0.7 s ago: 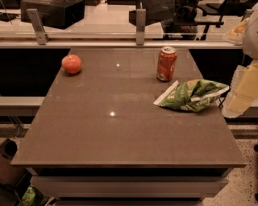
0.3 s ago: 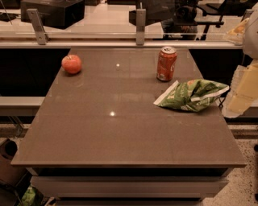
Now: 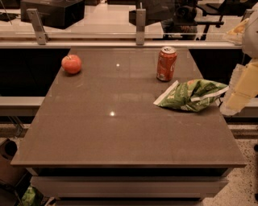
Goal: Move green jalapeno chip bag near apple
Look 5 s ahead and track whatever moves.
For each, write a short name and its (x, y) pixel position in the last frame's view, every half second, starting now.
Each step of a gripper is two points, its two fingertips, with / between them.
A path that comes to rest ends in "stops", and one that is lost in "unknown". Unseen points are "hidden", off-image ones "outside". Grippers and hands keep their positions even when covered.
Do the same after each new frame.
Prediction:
green jalapeno chip bag: (191, 95) (191, 95) (191, 95) (191, 95) (191, 95) (188, 96) (186, 97) (186, 96) (186, 93) (186, 87) (181, 78)
robot gripper: (225, 112)/(224, 37) (211, 108)/(210, 47) (202, 110)/(203, 57) (196, 115)/(200, 66) (189, 120)/(196, 75) (185, 113)/(190, 84) (185, 106)/(188, 88) (185, 102)/(187, 89) (185, 97)/(186, 85) (184, 90)/(186, 78) (178, 80)/(180, 68)

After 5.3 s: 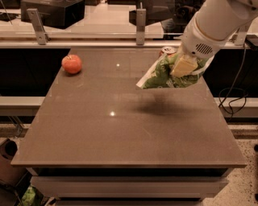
green jalapeno chip bag: (175, 72) (157, 65) (133, 59) (119, 58) (111, 58) (106, 58) (102, 58) (100, 58) (99, 59) (100, 64) (104, 80)
robot gripper: (173, 74)/(174, 61) (156, 68)/(158, 55) (137, 62)/(139, 48) (123, 61)/(126, 47) (115, 62)/(117, 48) (109, 62)/(112, 49) (106, 62)/(109, 49) (104, 62)/(107, 49) (103, 62)/(106, 50) (102, 65)/(104, 50) (99, 70)/(102, 50)

